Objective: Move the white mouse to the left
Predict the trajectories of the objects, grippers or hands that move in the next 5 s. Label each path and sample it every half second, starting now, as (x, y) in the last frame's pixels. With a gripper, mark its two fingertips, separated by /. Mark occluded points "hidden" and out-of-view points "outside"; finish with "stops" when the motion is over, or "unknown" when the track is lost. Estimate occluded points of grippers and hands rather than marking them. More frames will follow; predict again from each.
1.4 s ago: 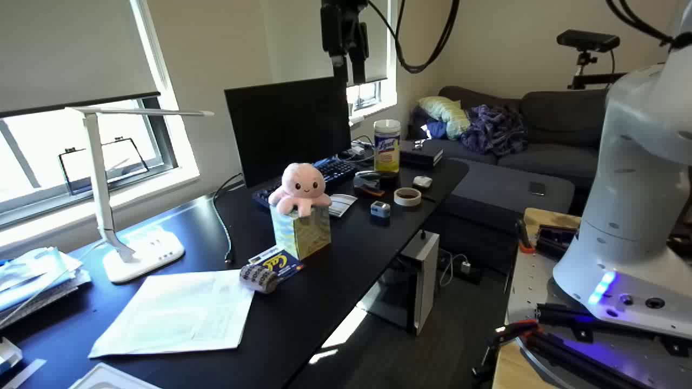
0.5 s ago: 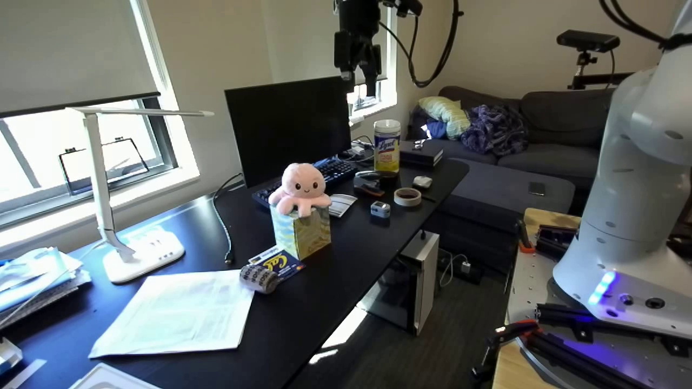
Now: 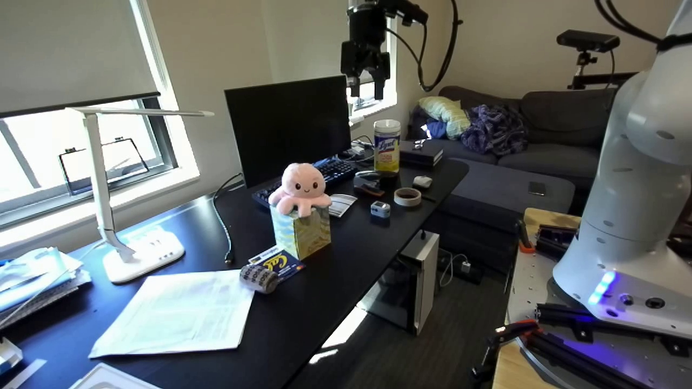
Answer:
white mouse: (423, 182) (423, 182) (423, 182) (423, 182) (423, 182) (423, 182) (421, 182) (416, 177) (409, 157) (407, 138) (407, 130)
gripper: (379, 100)/(356, 98) (410, 126)/(385, 125) (424, 149)/(399, 146) (443, 166)/(418, 163) (439, 172)/(416, 168) (432, 181)/(410, 179) (430, 186)/(411, 183) (421, 185)/(405, 183) (419, 163)/(401, 161) (417, 141)/(398, 141) (414, 135)/(396, 136)

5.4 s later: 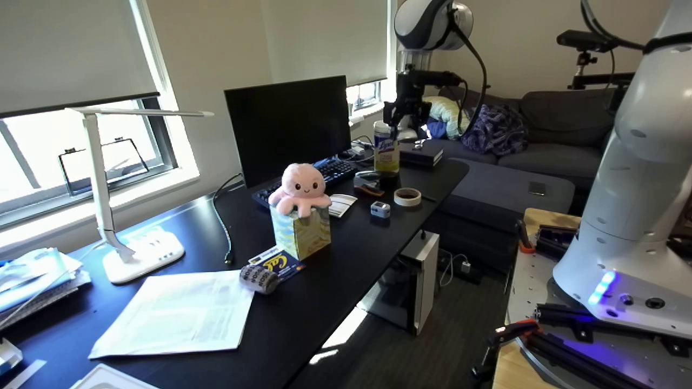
white mouse: (407, 134) (403, 167) (411, 183) (413, 201) (368, 241) (335, 265) (322, 264) (302, 266) (292, 265) (289, 264) (287, 264)
gripper: (413, 139)/(394, 140) (410, 171)/(392, 175) (422, 193)/(407, 201) (416, 199)/(403, 209) (373, 238)/(358, 252) (338, 266)/(318, 279) (332, 262)/(313, 276) (310, 263)/(291, 277) (299, 260)/(280, 275) (299, 261)/(277, 278) (300, 261)/(275, 283)

